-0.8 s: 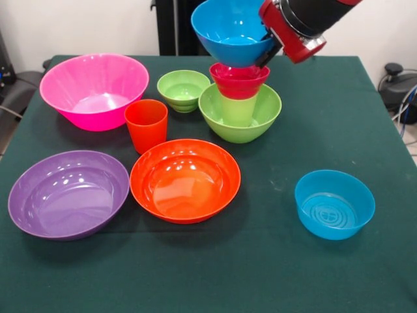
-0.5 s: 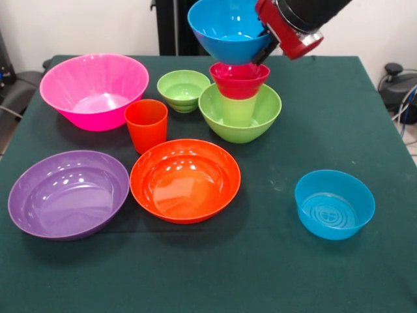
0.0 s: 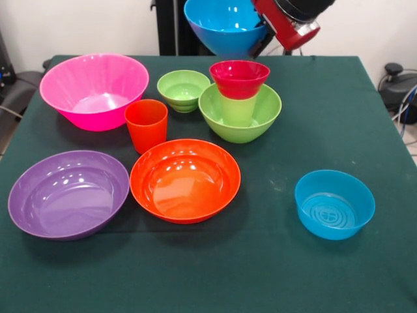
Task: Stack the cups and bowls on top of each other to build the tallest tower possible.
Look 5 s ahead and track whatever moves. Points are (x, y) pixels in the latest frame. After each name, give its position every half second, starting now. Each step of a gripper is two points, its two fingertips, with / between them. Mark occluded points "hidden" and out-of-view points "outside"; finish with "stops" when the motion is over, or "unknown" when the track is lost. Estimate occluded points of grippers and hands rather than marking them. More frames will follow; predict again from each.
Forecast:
large blue bowl: (227, 20) (227, 22) (229, 30) (233, 34) (236, 36) (236, 39) (236, 42) (236, 43) (237, 48) stops
gripper: (250, 52)/(250, 52) (249, 54)/(249, 54) (249, 62)/(249, 62) (253, 63)/(253, 63) (257, 62)/(257, 62) (257, 68)/(257, 68) (257, 68)/(257, 68) (258, 69)/(258, 69) (259, 74)/(259, 74) (258, 79)/(258, 79) (261, 80)/(256, 75)

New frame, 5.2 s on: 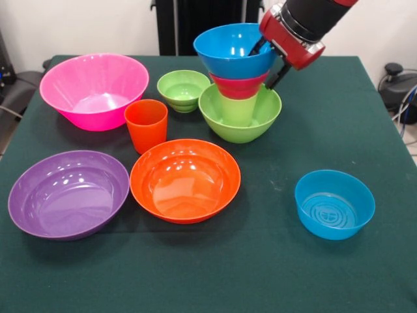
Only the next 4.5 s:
gripper: (267, 85)/(251, 69) (260, 85)/(245, 68) (260, 86)/(244, 69) (260, 86)/(245, 69) (261, 84)/(245, 68) (263, 80)/(247, 63) (268, 72)/(251, 55) (277, 67)/(259, 49) (281, 60)/(262, 41) (272, 67)/(252, 48)

